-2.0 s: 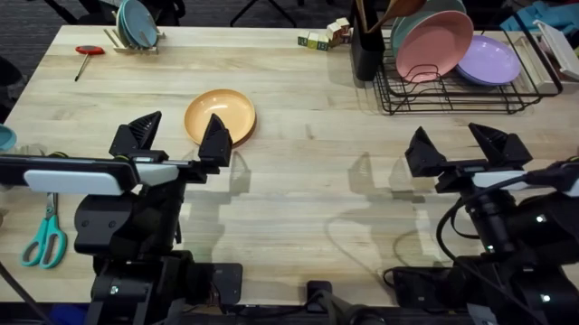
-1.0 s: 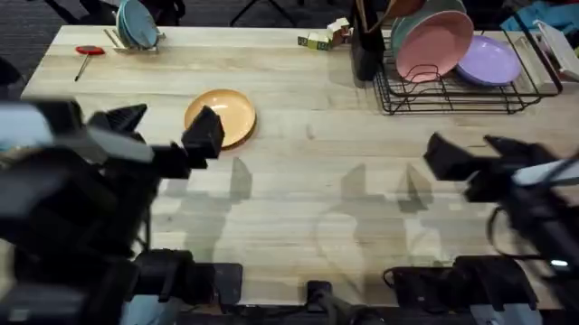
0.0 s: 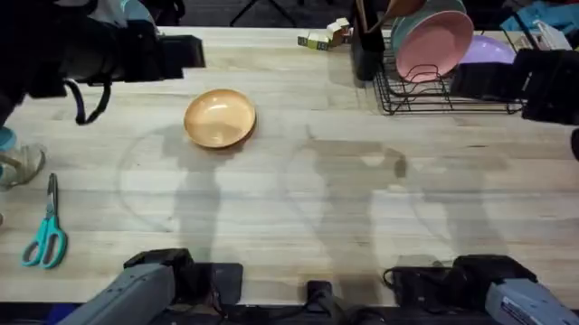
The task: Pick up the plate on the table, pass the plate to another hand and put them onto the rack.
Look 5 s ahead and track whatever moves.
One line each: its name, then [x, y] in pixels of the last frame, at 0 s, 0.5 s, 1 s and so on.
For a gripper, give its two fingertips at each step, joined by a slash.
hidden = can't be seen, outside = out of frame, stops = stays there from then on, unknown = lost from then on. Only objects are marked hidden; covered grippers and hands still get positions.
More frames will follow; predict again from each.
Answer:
orange plate: [220, 118] [220, 118] [220, 118] [214, 118] [213, 110] [214, 100] [222, 72] [237, 53] [244, 51] stops
robot's left gripper: [129, 62]/[185, 58] [136, 90]/[181, 83] [158, 117]/[196, 111] [173, 121]/[194, 117] [187, 114]/[187, 114] [185, 88]/[185, 88] [184, 48]/[184, 48] [196, 18]/[196, 18] [202, 15]/[202, 15] stops
robot's right gripper: [458, 79]/[515, 87] [459, 79]/[515, 87] [459, 79]/[515, 87] [459, 79]/[515, 87] [459, 78]/[515, 87] [465, 58]/[522, 67] [449, 34]/[504, 44] [369, 33]/[415, 46] [309, 42]/[353, 54] [278, 41]/[321, 53] [272, 54]/[302, 60]

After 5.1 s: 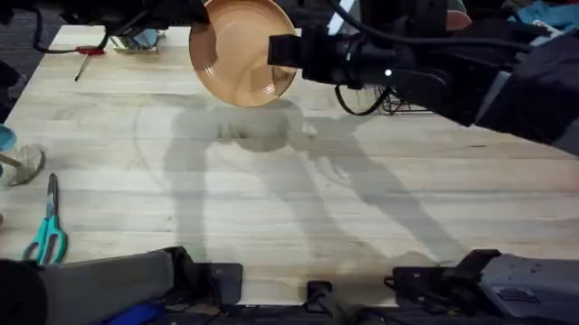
orange plate: [244, 51] [243, 50] [255, 52] [287, 46] [374, 9] [491, 3] [491, 20] [467, 32] [445, 46] [436, 55] [435, 57]
robot's left gripper: [202, 15]/[202, 15] [201, 14]/[201, 14] [187, 23]/[221, 1] outside outside outside outside outside stops
robot's right gripper: [276, 53]/[298, 58] [287, 55]/[287, 55] [299, 49]/[300, 49] [327, 43]/[327, 43] outside outside outside outside [468, 13]/[468, 13] [451, 29]/[451, 29] [438, 51]/[461, 7]

